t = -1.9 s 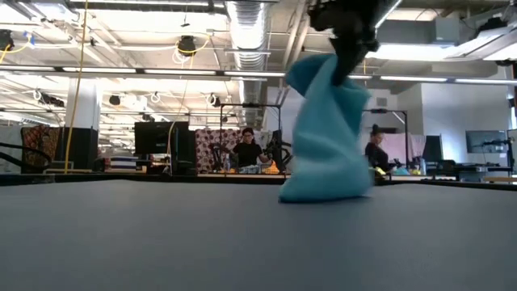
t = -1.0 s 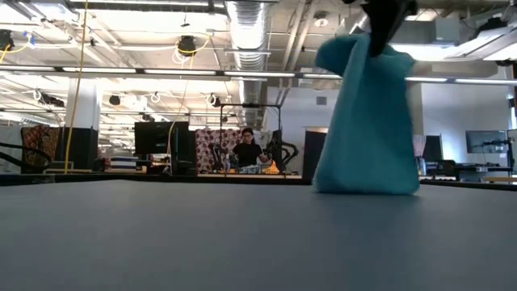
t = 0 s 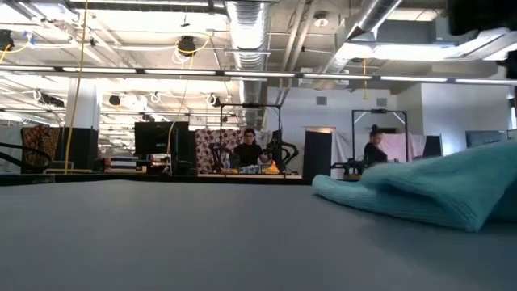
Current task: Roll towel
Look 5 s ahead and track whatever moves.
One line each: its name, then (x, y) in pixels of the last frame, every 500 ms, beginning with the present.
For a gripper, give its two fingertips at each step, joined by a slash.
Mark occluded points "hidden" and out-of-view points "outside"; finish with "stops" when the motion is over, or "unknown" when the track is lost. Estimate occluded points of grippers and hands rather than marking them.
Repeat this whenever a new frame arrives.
robot's right gripper: outside outside (431, 163)/(436, 166) (359, 134)/(368, 141) (365, 167)/(374, 171) (365, 170)/(374, 173) (364, 170)/(372, 172) (368, 189)/(377, 189) (362, 187)/(370, 187) (353, 184)/(363, 185) (367, 187)/(371, 187)

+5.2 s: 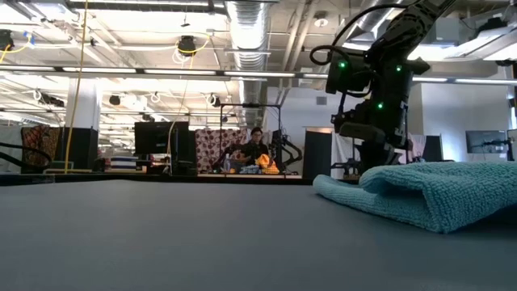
teal towel: (439, 194) (428, 193) (431, 194) (425, 187) (426, 187) (430, 189) (431, 194) (432, 196) (431, 194) (428, 192) (431, 196)
robot's right gripper: (368, 187)/(369, 187) (356, 166)/(356, 166) (394, 163)/(394, 163) (386, 139)/(387, 139) (388, 97)/(388, 98) (409, 138)/(410, 138) (412, 168)/(412, 168) (406, 170)/(410, 166) (408, 157)/(418, 148) (396, 139)/(408, 135) (413, 158)/(423, 156)

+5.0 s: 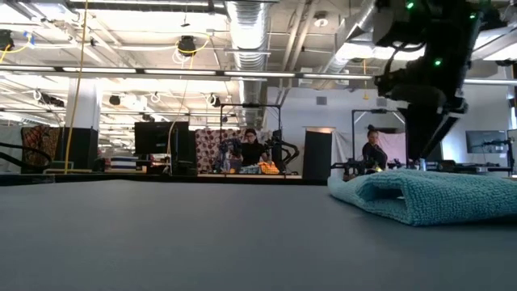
teal towel: (431, 196) (431, 196) (431, 196) (431, 196) (431, 196) (431, 196) (431, 196) (432, 196) (446, 196) (455, 193) (459, 196)
robot's right gripper: (413, 158)/(423, 156) (416, 152)/(426, 159) (424, 159)/(438, 172) (439, 172)/(455, 188) (434, 173)/(451, 190) (420, 185)/(440, 204) (430, 188)/(445, 201) (443, 196)/(443, 196) (451, 178)/(451, 178) (457, 164)/(459, 166) (461, 169)/(469, 176)

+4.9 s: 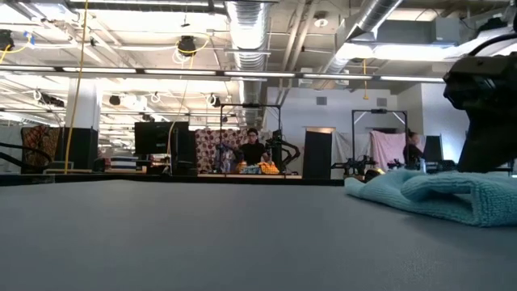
teal towel: (459, 196) (459, 196) (460, 196) (462, 196) (464, 196) (466, 194) (468, 193) (476, 193) (481, 194) stops
robot's right gripper: (461, 169)/(468, 174) (460, 168)/(470, 177) (459, 167)/(469, 176) (460, 187)/(470, 194) (468, 179)/(475, 184) (466, 178)/(474, 183) (478, 168)/(479, 168) outside (511, 175)/outside (497, 167)/outside (453, 145)/(480, 154)

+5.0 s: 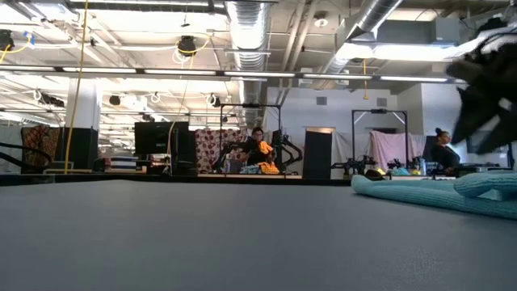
teal towel: (481, 194) (481, 194) (481, 194) (473, 195) (449, 193) (448, 193) (441, 193) (407, 192) (351, 187) (354, 192) (393, 198)
robot's right gripper: (453, 145)/(480, 154) (419, 91)/(420, 92) (422, 162)/(422, 162) (424, 196)/(425, 196) (349, 180)/(349, 180) (327, 154)/(329, 154) (433, 138)/(434, 139) outside (382, 219)/(384, 219) (395, 218)/(397, 217) (431, 202)/(436, 203)

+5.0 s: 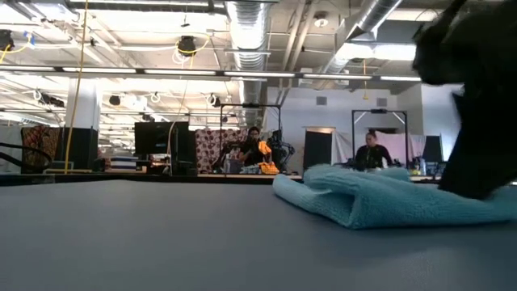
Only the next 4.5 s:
robot's left gripper: outside outside outside outside outside outside outside outside (448, 43)/(450, 41) (285, 57)/(286, 56)
robot's right gripper: (431, 202)/(436, 203) (418, 44)/(422, 75) outside outside outside outside (475, 74)/(479, 88) (482, 84)/(483, 100) (500, 112)/(496, 121) (508, 116)/(507, 126)

